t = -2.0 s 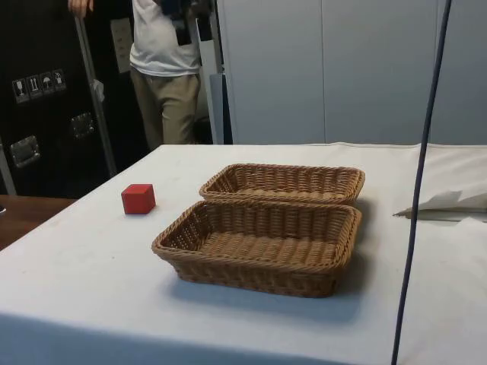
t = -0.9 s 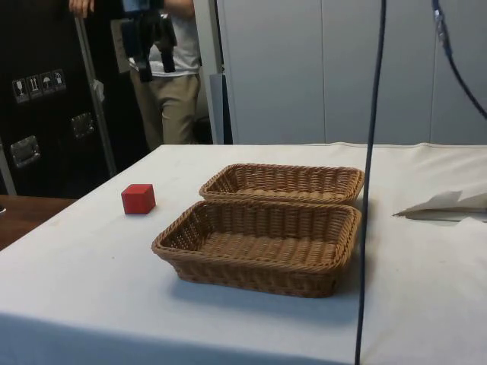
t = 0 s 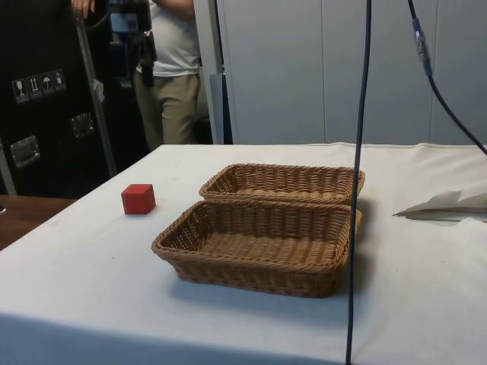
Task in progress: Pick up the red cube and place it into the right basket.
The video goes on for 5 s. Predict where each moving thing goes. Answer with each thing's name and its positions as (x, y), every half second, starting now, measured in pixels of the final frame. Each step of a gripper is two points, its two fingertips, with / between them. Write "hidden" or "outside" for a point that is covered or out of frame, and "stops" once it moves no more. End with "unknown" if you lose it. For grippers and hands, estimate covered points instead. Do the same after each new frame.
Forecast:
red cube: (139, 198) (139, 198) (139, 198) (139, 198) (139, 198) (139, 198) (139, 198) (138, 200) (137, 199) (137, 185) (141, 167)
robot gripper: (128, 97)/(149, 85) (132, 117)/(148, 101) (136, 144)/(148, 125) (128, 159)/(142, 142) (120, 174)/(136, 158) (119, 187)/(136, 171) (123, 201)/(140, 182) (126, 208)/(141, 190) (130, 209)/(140, 191) (130, 195)/(141, 179) (134, 177)/(144, 161)

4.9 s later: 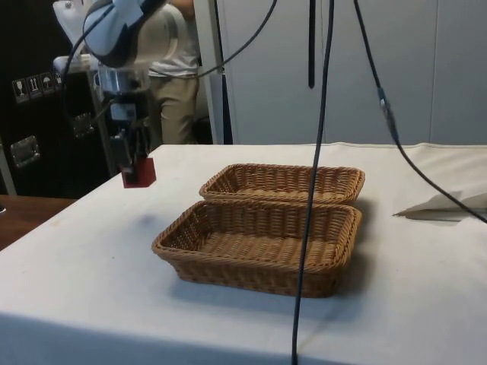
red cube: (139, 173) (146, 148) (156, 130) (173, 130) (190, 131) (209, 144) (228, 166) (252, 178) (270, 183) (278, 187) (279, 188)
robot gripper: (132, 182)/(142, 167) (140, 157)/(150, 142) (152, 138)/(162, 124) (169, 139)/(178, 125) (187, 140)/(194, 125) (206, 155)/(212, 139) (225, 179)/(231, 161) (249, 190)/(254, 173) (268, 193)/(272, 177) (275, 197)/(280, 181) (271, 189)/(276, 173)

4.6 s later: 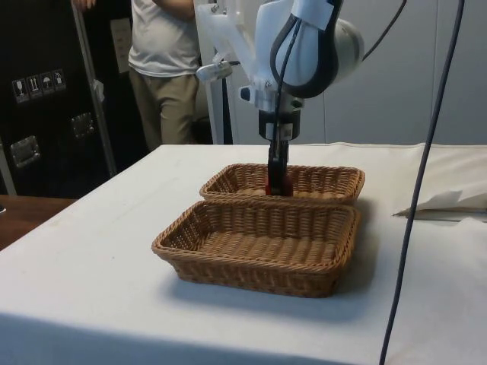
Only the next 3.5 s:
robot gripper: (276, 198)/(281, 182) (270, 187)/(275, 171) (264, 176)/(270, 160) (257, 165)/(264, 150) (249, 153)/(255, 138) (240, 140)/(246, 126) (227, 125)/(235, 112) (220, 114)/(232, 102)

